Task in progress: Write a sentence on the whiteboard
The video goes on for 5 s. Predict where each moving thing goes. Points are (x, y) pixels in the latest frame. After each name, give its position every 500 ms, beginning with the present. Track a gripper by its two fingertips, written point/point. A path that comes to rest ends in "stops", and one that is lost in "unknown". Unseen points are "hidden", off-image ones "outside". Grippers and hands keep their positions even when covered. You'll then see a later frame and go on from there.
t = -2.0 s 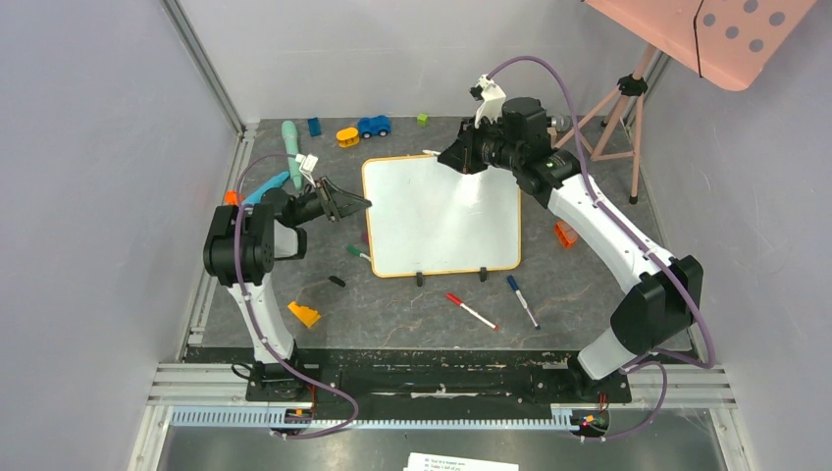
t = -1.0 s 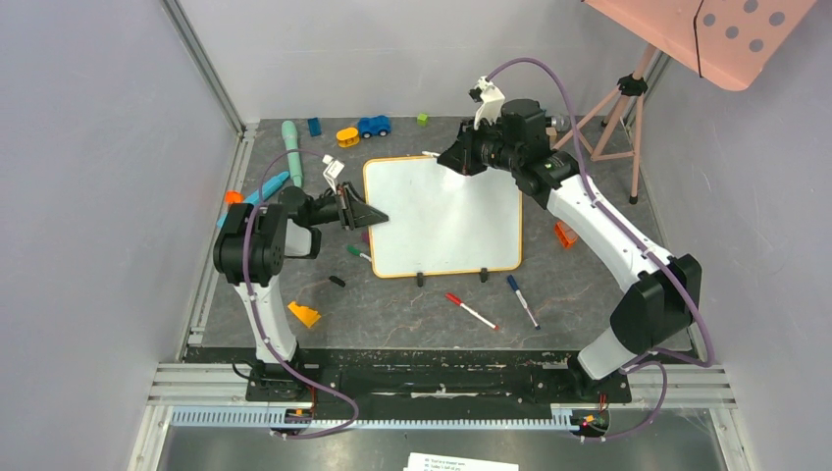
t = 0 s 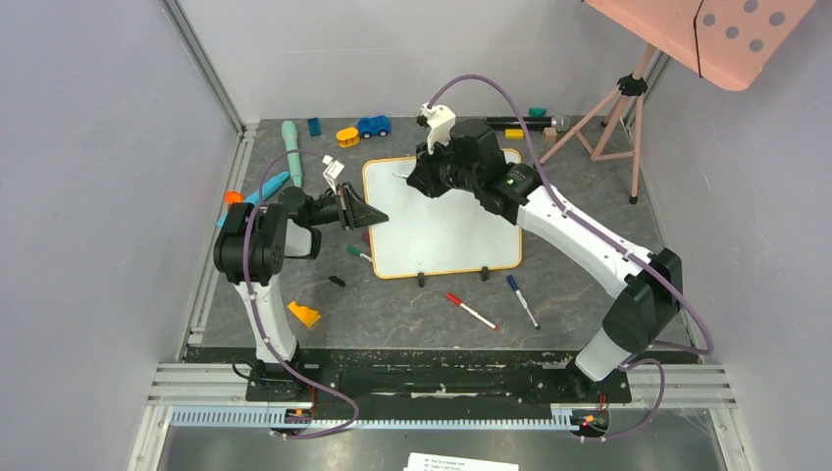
white marker with black ink: (416, 180) (394, 181) (399, 186) (402, 190) (400, 189) (400, 187) (396, 188) (391, 186) stops
robot's right gripper: (411, 178)/(412, 177) (388, 175)/(389, 174) (394, 184)/(395, 183) (396, 187)/(398, 186) (392, 188)/(393, 187) (395, 185)/(396, 183) (389, 184)/(391, 182) stops

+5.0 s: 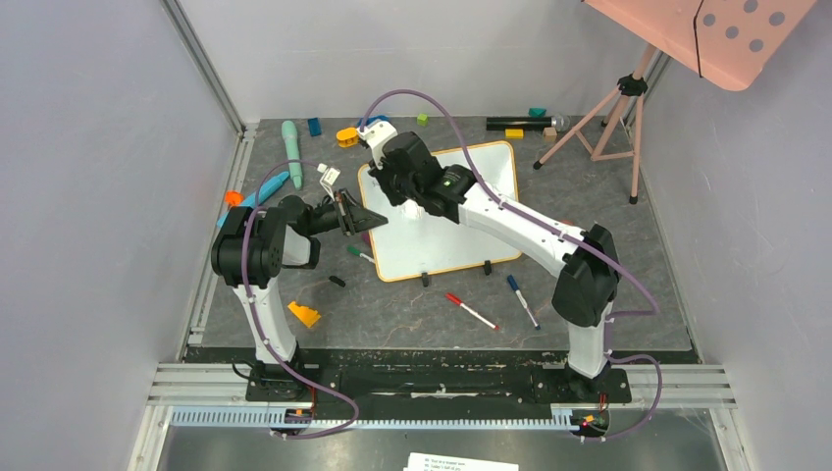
white marker with black ink: (387, 186) (386, 182) (386, 182) (391, 191) (392, 194) (394, 181) (394, 179) (402, 190) (406, 185) stops
robot's right gripper: (386, 185)/(387, 184) (386, 176)/(388, 175) (387, 175)/(388, 174) (391, 187)/(393, 185) (394, 189)/(395, 188) (395, 173)/(396, 172) (395, 173)/(397, 172) (404, 188)/(405, 187) (404, 183)/(405, 182) (407, 178)/(409, 177) (409, 177)/(410, 176)

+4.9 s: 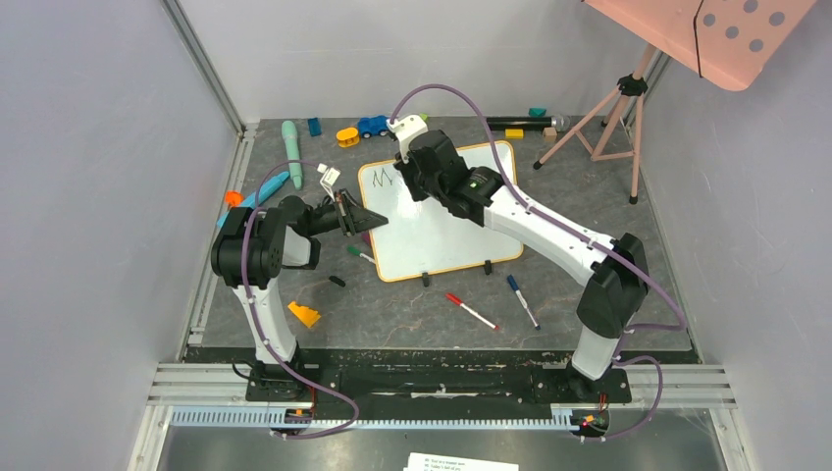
white marker with black ink: (412, 182) (407, 182) (406, 183) (406, 187) (409, 183) (411, 179) (409, 179) (417, 182) (429, 185) stops
robot's right gripper: (410, 178)/(411, 177) (407, 176)/(409, 175) (404, 178)/(406, 177) (405, 185)/(406, 184) (410, 183)/(411, 182) (411, 173)/(413, 172) (407, 175)/(409, 174) (413, 182)/(414, 181) (426, 179)/(428, 179) stops

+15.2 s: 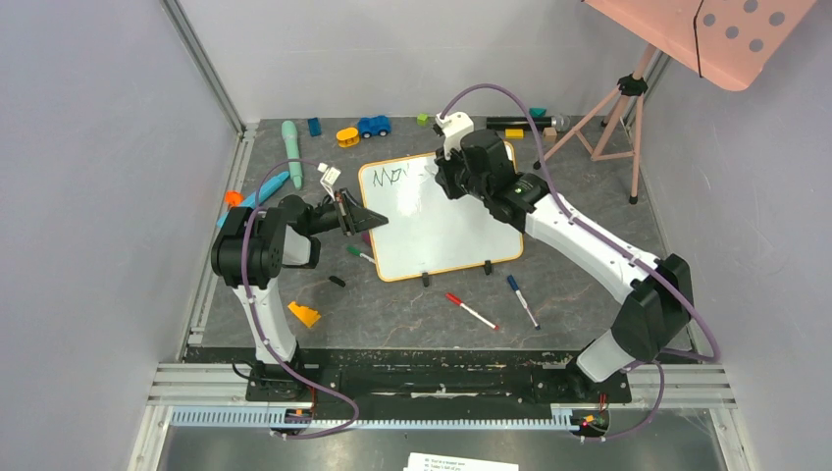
white marker with black ink: (445, 178) (460, 178) (472, 178) (467, 175) (462, 173) (461, 173) (459, 174) (460, 178) stops
robot's right gripper: (440, 175)/(442, 174) (465, 178)/(467, 177) (470, 176)/(472, 175) (464, 175)/(465, 174) (456, 171)/(458, 170) (456, 171)/(457, 171) (455, 173)/(456, 172) (456, 177)/(458, 176) stops

